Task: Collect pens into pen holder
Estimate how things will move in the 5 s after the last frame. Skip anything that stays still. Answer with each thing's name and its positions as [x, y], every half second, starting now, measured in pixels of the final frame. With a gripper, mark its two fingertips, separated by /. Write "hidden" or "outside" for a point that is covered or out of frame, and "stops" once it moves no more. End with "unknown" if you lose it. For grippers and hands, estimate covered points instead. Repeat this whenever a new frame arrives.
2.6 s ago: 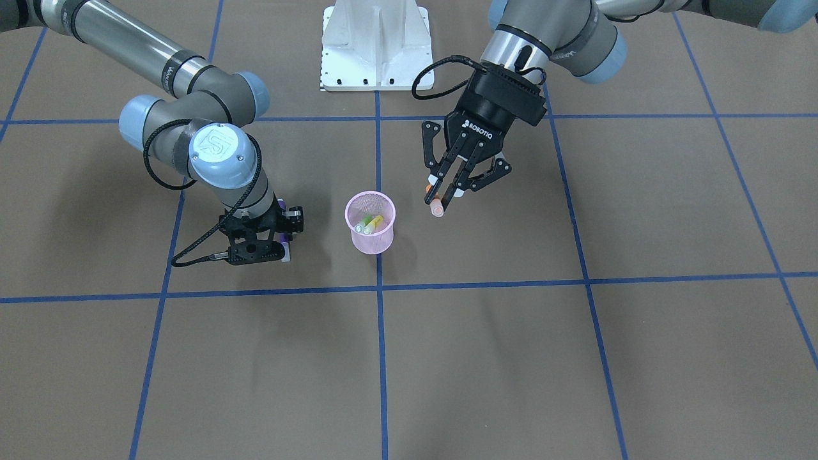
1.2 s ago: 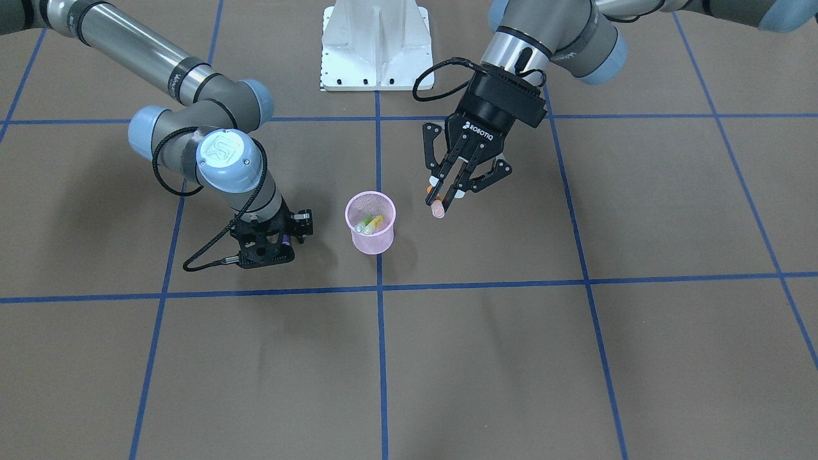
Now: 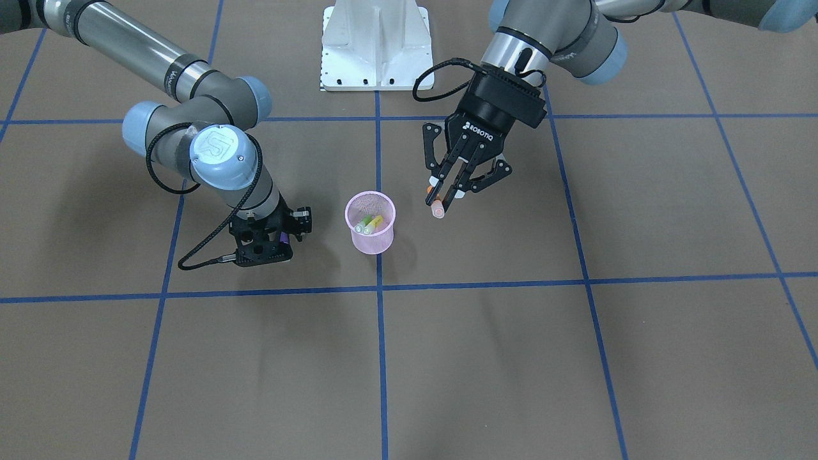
orange highlighter pen: [435, 198] [435, 198] [431, 196] [423, 191] [415, 186] [402, 193] [388, 206] [380, 214] [377, 218] [371, 225] [371, 225]
purple highlighter pen: [284, 234] [284, 234] [282, 235] [276, 236] [270, 238] [266, 239] [262, 238] [260, 238] [262, 237] [266, 235] [301, 225]
robot's left gripper: [438, 213]/[428, 207] [438, 212]/[428, 207] [438, 212]/[428, 207] [437, 212]/[426, 207] [422, 204]/[412, 198] [391, 193]/[381, 187] [384, 216]/[375, 211] [383, 227]/[374, 222] [382, 227]/[373, 223] [388, 220]/[343, 195] [435, 233]/[380, 211]
robot's right gripper: [299, 238]/[269, 243] [296, 238]/[271, 243] [291, 240]/[276, 243] [285, 243]/[276, 245] [278, 247]/[269, 249] [268, 247]/[258, 250] [267, 246]/[257, 249] [268, 247]/[258, 250] [271, 245]/[261, 248] [278, 243]/[268, 246] [307, 236]/[296, 241]

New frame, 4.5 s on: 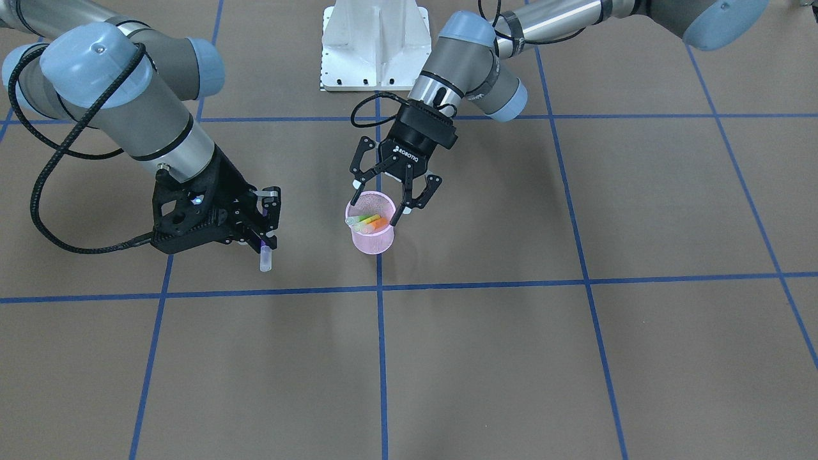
purple highlighter pen: [266, 235] [301, 225] [336, 215] [371, 204] [370, 210] [369, 216] stops
robot's left gripper: [388, 220]/[344, 196] [433, 232]/[378, 210] [542, 238]/[482, 223] [583, 243]/[523, 230] [594, 246]/[535, 234] [595, 248]/[536, 236] [595, 248]/[536, 237] [621, 251]/[560, 242] [712, 256]/[642, 238] [812, 228]/[745, 207] outside/[800, 194]
robot's right gripper: [278, 243]/[268, 246] [306, 236]/[295, 241] [361, 220]/[352, 226] [385, 210]/[376, 215] [386, 212]/[378, 217] [388, 212]/[378, 217] [403, 196]/[362, 218] [388, 190]/[339, 218] [270, 200]/[211, 221] [133, 207]/[72, 222] [27, 214]/outside

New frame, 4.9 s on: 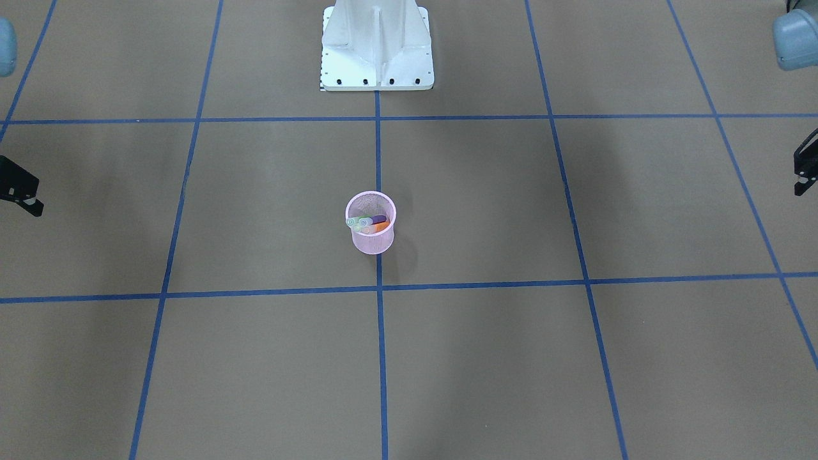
robot's left gripper: outside/[797, 194] outside outside outside outside outside outside outside outside stops
robot's right gripper: [41, 214]/outside outside outside outside outside outside outside outside outside stops

